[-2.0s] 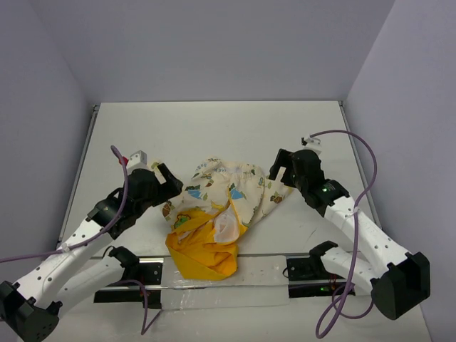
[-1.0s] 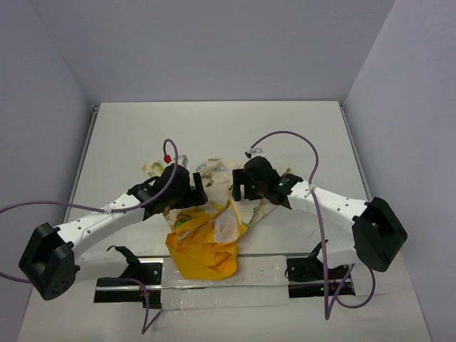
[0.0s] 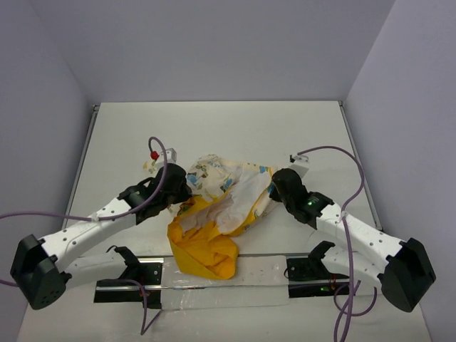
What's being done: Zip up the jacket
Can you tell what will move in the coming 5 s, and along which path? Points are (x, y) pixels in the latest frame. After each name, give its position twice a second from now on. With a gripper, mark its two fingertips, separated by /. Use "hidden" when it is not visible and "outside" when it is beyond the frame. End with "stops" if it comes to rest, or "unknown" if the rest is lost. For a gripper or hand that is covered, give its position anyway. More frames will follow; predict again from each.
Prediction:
robot's left gripper: (190, 190)/(190, 190) (185, 191)/(185, 191) (185, 193)/(185, 193) (185, 192)/(185, 192) (176, 203)/(197, 197) (187, 195)/(208, 192) (202, 188)/(224, 189) (211, 190)/(228, 191) (222, 191)/(222, 191) (227, 198)/(227, 198) (228, 195)/(228, 195)
robot's right gripper: (274, 186)/(274, 187) (254, 174)/(274, 179) (220, 183)/(240, 185) (220, 184)/(227, 186) (220, 178)/(220, 178) (216, 175)/(216, 175) (223, 181)/(223, 181) (228, 185)/(228, 185) (220, 182)/(231, 184) (243, 175)/(256, 170) (238, 193)/(249, 181)

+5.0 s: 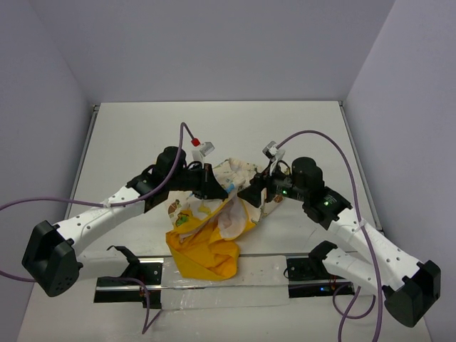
robot's left gripper: (228, 195)/(228, 195) (229, 196)/(229, 196) (226, 193)/(226, 193) (225, 197)/(225, 197) (218, 194)/(228, 200) (219, 187)/(230, 194) (227, 184)/(234, 189) (230, 186)/(234, 190) (232, 187)/(232, 187) (217, 172)/(217, 172) (196, 162)/(196, 162)
robot's right gripper: (238, 193)/(249, 181) (231, 190)/(242, 179) (236, 188)/(240, 183) (237, 185)/(238, 184) (238, 184)/(238, 184) (238, 186)/(238, 186) (237, 188)/(237, 188) (237, 189)/(237, 189) (233, 191)/(240, 185) (242, 176)/(259, 171) (245, 181)/(258, 178)

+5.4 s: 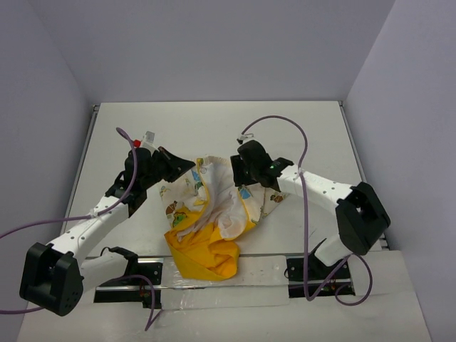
robot's right gripper: (235, 179)/(248, 176) (267, 179)/(270, 180) (266, 191)/(281, 195) (263, 178)/(276, 181) (263, 183)/(273, 185) (263, 183)/(272, 186) (262, 181)/(270, 183) (262, 178)/(274, 182) (264, 178)/(271, 181) (262, 178)/(268, 180) (262, 177)/(266, 179)

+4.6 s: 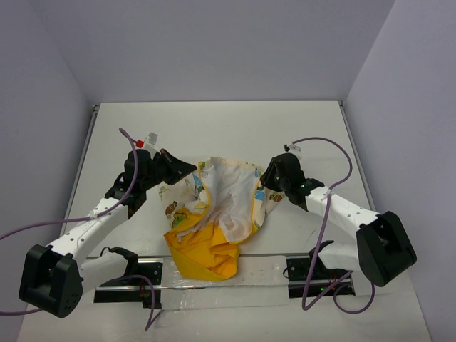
robot's left gripper: (195, 167)/(195, 167) (195, 167)/(195, 167) (198, 166)/(198, 166) (205, 167)/(205, 167) (211, 170)/(211, 170) stops
robot's right gripper: (262, 178)/(268, 180) (263, 179)/(263, 179) (246, 176)/(246, 176) (234, 175)/(234, 175) (231, 174)/(231, 174) (229, 175)/(229, 175) (224, 180)/(224, 180) stops

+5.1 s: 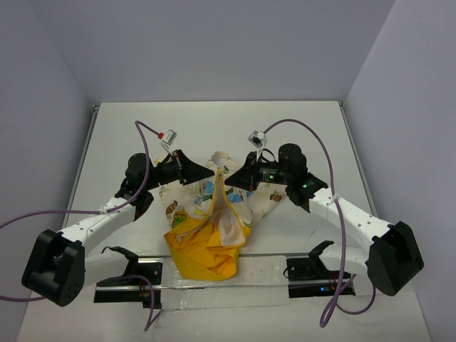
robot's left gripper: (214, 172)/(214, 172) (214, 171)/(214, 171) (214, 172)/(214, 172) (215, 172)/(215, 172) (215, 174)/(215, 174) (215, 173)/(215, 173) (216, 172)/(216, 172) (214, 175)/(218, 173) (210, 172)/(213, 171) (222, 182)/(224, 179) (225, 179)/(227, 177)
robot's right gripper: (225, 181)/(225, 181) (225, 181)/(225, 181) (225, 181)/(225, 181) (225, 181)/(225, 181) (225, 179)/(225, 179) (225, 175)/(225, 175) (226, 172)/(226, 172) (229, 169)/(229, 169) stops

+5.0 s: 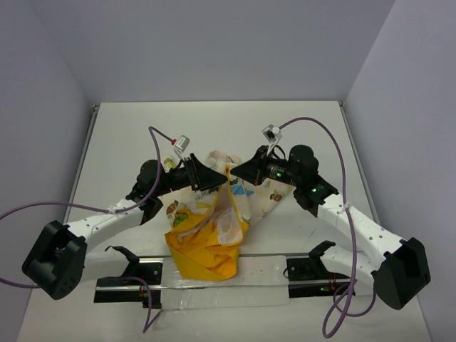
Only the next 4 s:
cream printed jacket with yellow hood: (217, 207) (217, 207) (217, 207) (217, 207) (220, 203) (234, 185) (233, 172) (226, 157) (222, 170)
robot's left gripper: (225, 179)/(227, 177) (229, 175)/(229, 173) (228, 174)/(228, 173) (227, 175)/(227, 175) (227, 175)/(227, 175) (226, 186)/(226, 186) (214, 201)/(214, 201) (192, 169)/(192, 169) (174, 163)/(187, 156)
robot's right gripper: (231, 170)/(231, 170) (231, 170)/(231, 170) (232, 170)/(232, 170) (231, 169)/(231, 169) (233, 159)/(233, 159) (242, 123)/(242, 123) (253, 93)/(253, 93) (263, 90)/(263, 90) (261, 132)/(283, 138)

